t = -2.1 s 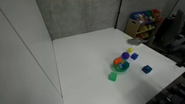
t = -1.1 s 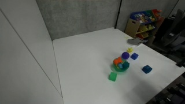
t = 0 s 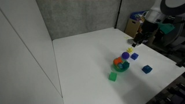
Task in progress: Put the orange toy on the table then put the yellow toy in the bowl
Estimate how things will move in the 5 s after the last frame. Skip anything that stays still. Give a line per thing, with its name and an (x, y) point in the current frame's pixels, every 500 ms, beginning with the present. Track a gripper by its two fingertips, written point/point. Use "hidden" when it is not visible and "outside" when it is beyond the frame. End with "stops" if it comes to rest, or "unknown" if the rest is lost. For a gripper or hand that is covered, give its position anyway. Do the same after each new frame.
orange toy: (118, 61) (118, 61) (118, 61) (118, 61) (117, 61) (117, 60) (117, 56) (117, 52) (118, 48) (119, 45) (119, 46)
teal block: (126, 65) (126, 65) (126, 65) (126, 65) (125, 64) (125, 64) (123, 65) (122, 66) stops
gripper: (139, 45)/(133, 47) (128, 50)/(123, 52) (124, 54)/(118, 56) (122, 57)/(118, 60) (120, 58)/(118, 59) (119, 58)/(118, 58) (118, 57)/(118, 57) (119, 51)/(119, 51) (126, 38)/(123, 39) (132, 31)/(125, 32) (133, 38)/(125, 39)

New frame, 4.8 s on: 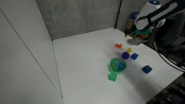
yellow star toy: (130, 50) (130, 50) (130, 50) (130, 50) (130, 50) (130, 50) (130, 50) (129, 50) (126, 47) (123, 43) (123, 45)
gripper: (133, 35)/(126, 36) (134, 39)/(126, 39) (134, 41)/(127, 41) (134, 44)/(127, 44) (135, 46)/(128, 46) (135, 48)/(128, 49) (133, 49)/(128, 50) (131, 48)/(129, 48) (128, 46)/(127, 46) (125, 41)/(124, 41) (125, 42)/(124, 43)

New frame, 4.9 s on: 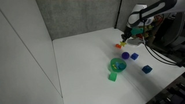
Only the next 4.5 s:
yellow star toy: (123, 44) (124, 50) (123, 57) (121, 60) stops
gripper: (124, 42)/(123, 42) (126, 48)/(125, 48) (124, 54)/(124, 55) (123, 57)/(123, 58) (124, 56)/(121, 59) (126, 52)/(122, 56) (132, 46)/(126, 50) (141, 39)/(135, 42) (158, 26)/(151, 29) (170, 17)/(163, 20)

